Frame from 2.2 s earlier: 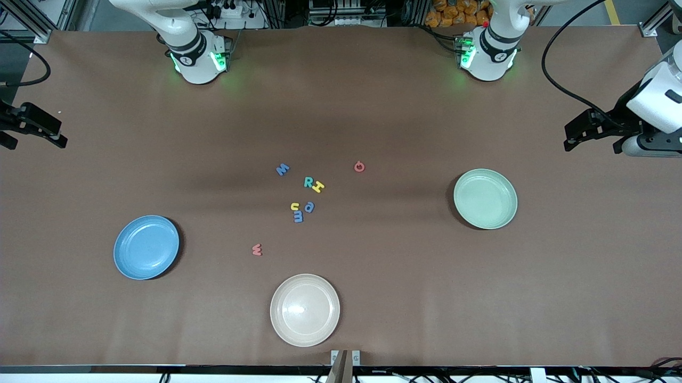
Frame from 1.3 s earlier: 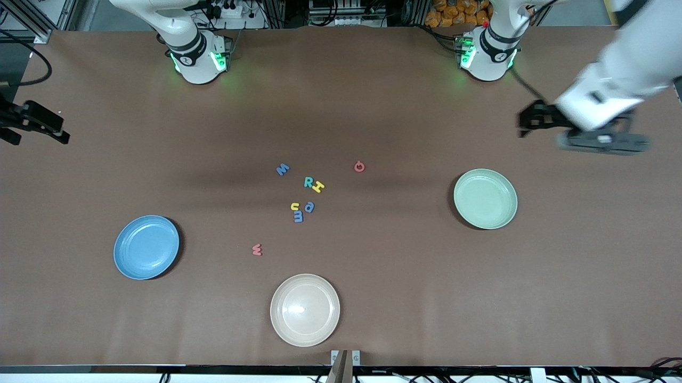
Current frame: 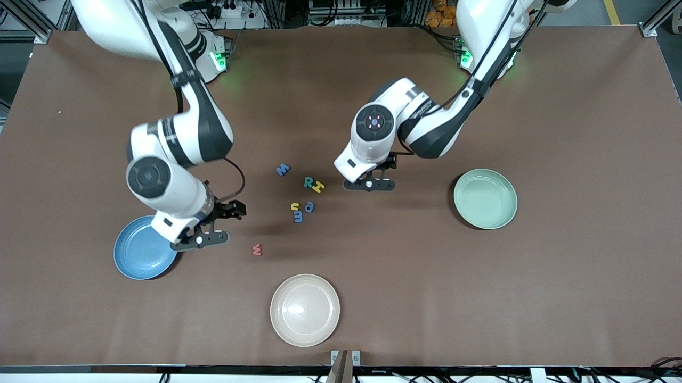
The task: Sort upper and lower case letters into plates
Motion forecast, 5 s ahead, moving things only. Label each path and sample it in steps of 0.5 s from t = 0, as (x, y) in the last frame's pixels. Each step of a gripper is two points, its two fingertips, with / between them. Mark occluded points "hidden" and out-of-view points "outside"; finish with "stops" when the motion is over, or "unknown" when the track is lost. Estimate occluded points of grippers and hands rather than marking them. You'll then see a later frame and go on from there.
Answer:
robot's left gripper: (351, 168)/(382, 168) (349, 174)/(375, 168) (345, 163)/(370, 160) (347, 165)/(369, 163) (349, 166)/(364, 164) (350, 167)/(363, 166) (351, 169)/(362, 168) (357, 173)/(367, 172) (399, 184)/(411, 185) (460, 187)/(471, 190) (469, 186)/(485, 192)
robot's right gripper: (206, 223)/(239, 217) (221, 234)/(252, 228) (231, 242)/(261, 237) (234, 256)/(263, 251) (235, 256)/(264, 251) (238, 254)/(266, 249) (242, 253)/(264, 249) (250, 252)/(258, 251) (232, 255)/(240, 253) (164, 251)/(172, 248) (133, 251)/(149, 244)

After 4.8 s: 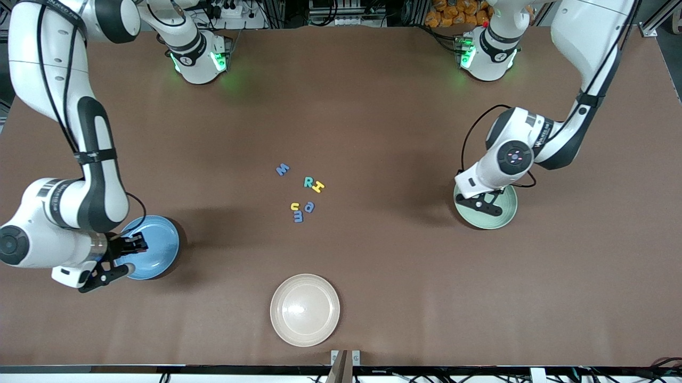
robot's left gripper: (467, 186)/(478, 190) (454, 184)/(480, 193) (387, 181)/(416, 182) (353, 187)/(377, 174) (339, 191)/(355, 171) (322, 192)/(336, 171) (311, 194)/(326, 173) (310, 192)/(322, 175) (310, 191)/(320, 177) (312, 194)/(321, 179) (314, 196)/(323, 182)
robot's right gripper: (138, 250)/(146, 246) (139, 252)/(166, 243) (214, 240)/(244, 234) (234, 237)/(264, 232) (242, 237)/(272, 233) (208, 247)/(238, 242) (204, 247)/(234, 241) (204, 247)/(233, 241) (205, 246)/(234, 241) (215, 243)/(245, 238) (234, 238)/(264, 234)

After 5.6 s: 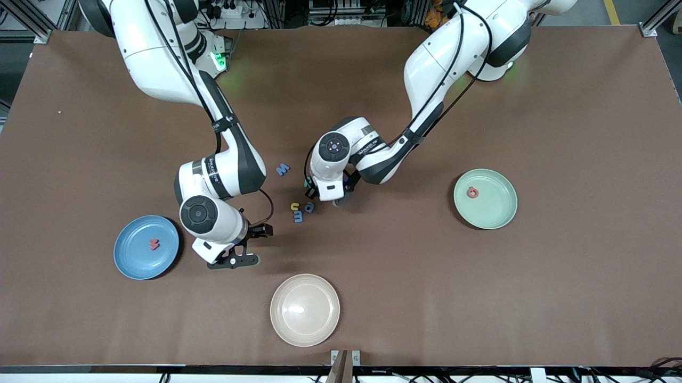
robot's left gripper: (312, 193)/(321, 181) (312, 190)/(317, 182) (325, 192)/(331, 185) (373, 197)/(381, 189) (421, 183)/(430, 178) (468, 177)/(478, 176) (486, 178)/(495, 179) (480, 179)/(498, 181) (453, 180)/(479, 178) (393, 176)/(419, 167) (346, 179)/(373, 173)
robot's right gripper: (235, 238)/(265, 234) (235, 238)/(264, 234) (238, 238)/(268, 234) (272, 226)/(301, 222) (283, 220)/(310, 216) (281, 221)/(308, 218) (281, 220)/(308, 218) (288, 218)/(303, 217) (290, 220)/(298, 219) (225, 239)/(234, 237) (174, 248)/(182, 244)

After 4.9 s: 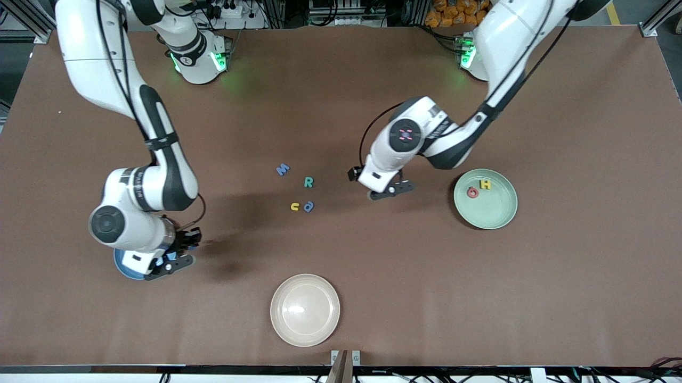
robot's left gripper: (357, 178)/(384, 171) (324, 175)/(352, 174) (302, 171)/(329, 178) (295, 177)/(321, 183) (299, 180)/(321, 184) (300, 182)/(316, 183) (303, 183)/(312, 184) (309, 185)/(317, 185) (342, 196)/(350, 197) (399, 200)/(408, 202) (451, 181)/(459, 185)
robot's right gripper: (188, 246)/(197, 243) (164, 250)/(179, 243) (157, 253)/(185, 240) (159, 253)/(186, 239) (159, 253)/(187, 239) (162, 252)/(190, 239) (189, 244)/(218, 235) (204, 238)/(233, 230) (223, 239)/(249, 223) (275, 231)/(292, 207) (295, 214)/(305, 189)

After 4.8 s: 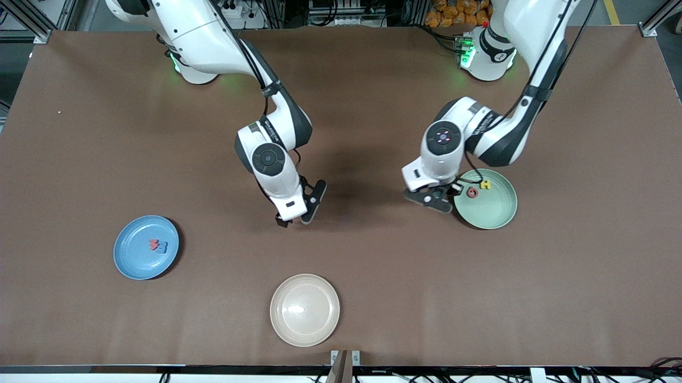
robot's left gripper: (430, 192)/(438, 195) (471, 184)/(479, 188) (471, 184)/(479, 188) (464, 182)/(473, 186) (454, 177)/(479, 187) (425, 178)/(452, 182) (421, 180)/(449, 183) (415, 183)/(443, 185) (381, 182)/(409, 180) (339, 172)/(368, 173) (310, 166)/(337, 174)
robot's right gripper: (289, 221)/(301, 196) (293, 216)/(302, 191) (288, 221)/(296, 196) (288, 222)/(296, 197) (289, 222)/(297, 197) (290, 221)/(299, 197) (294, 219)/(299, 203) (296, 215)/(298, 208) (272, 226)/(275, 219) (193, 246)/(199, 240) (135, 247)/(142, 242)

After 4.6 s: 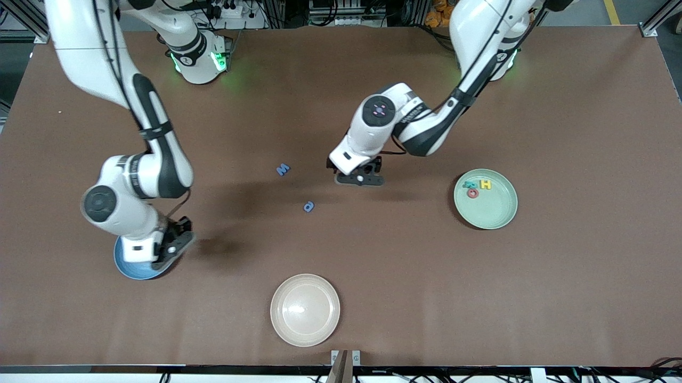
robot's left gripper: (336, 171)/(364, 173) (307, 166)/(334, 175) (282, 162)/(303, 178) (277, 158)/(294, 177) (278, 159)/(292, 177) (274, 164)/(288, 181) (272, 164)/(285, 179) (273, 165)/(285, 177) stops
robot's right gripper: (184, 247)/(191, 241) (132, 248)/(140, 243) (114, 255)/(140, 237) stops

